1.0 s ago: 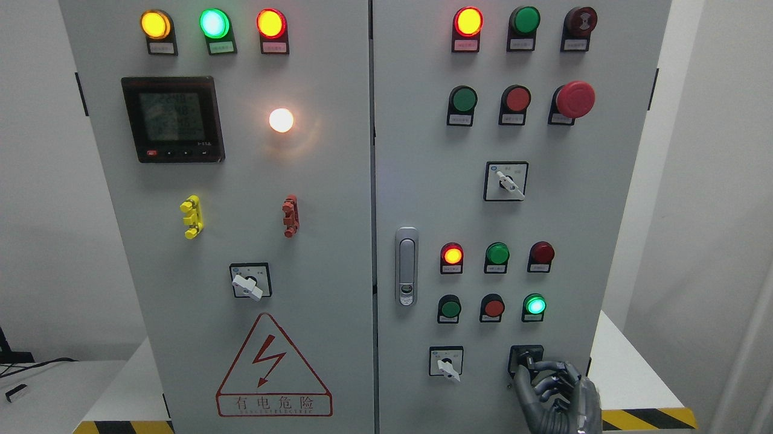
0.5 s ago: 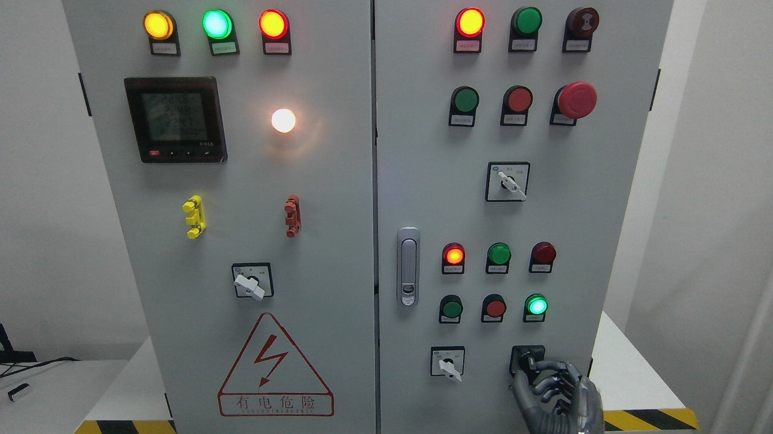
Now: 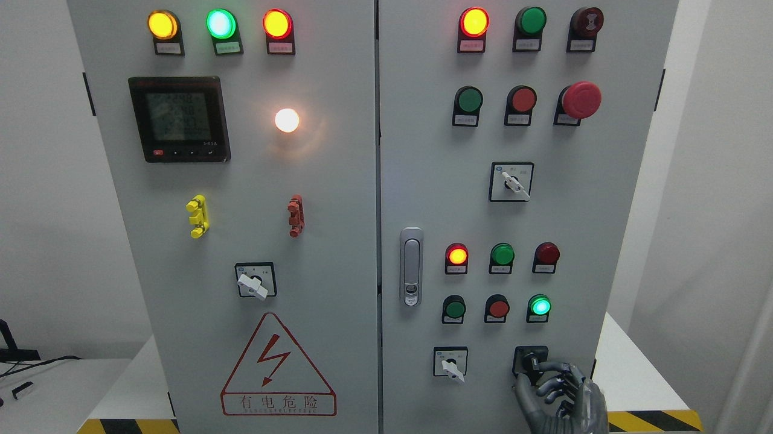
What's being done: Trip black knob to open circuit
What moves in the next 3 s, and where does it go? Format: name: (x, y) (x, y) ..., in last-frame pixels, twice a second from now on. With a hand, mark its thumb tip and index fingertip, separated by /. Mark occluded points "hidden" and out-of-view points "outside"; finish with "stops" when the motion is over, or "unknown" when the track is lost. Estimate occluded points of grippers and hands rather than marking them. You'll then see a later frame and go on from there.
grey five-fingered robot hand: (522, 376)/(539, 366) (535, 382)/(554, 366) (543, 389)/(564, 374) (531, 433)/(550, 406) (539, 433)/(552, 427) (541, 433)/(554, 424) (549, 433)/(564, 418)

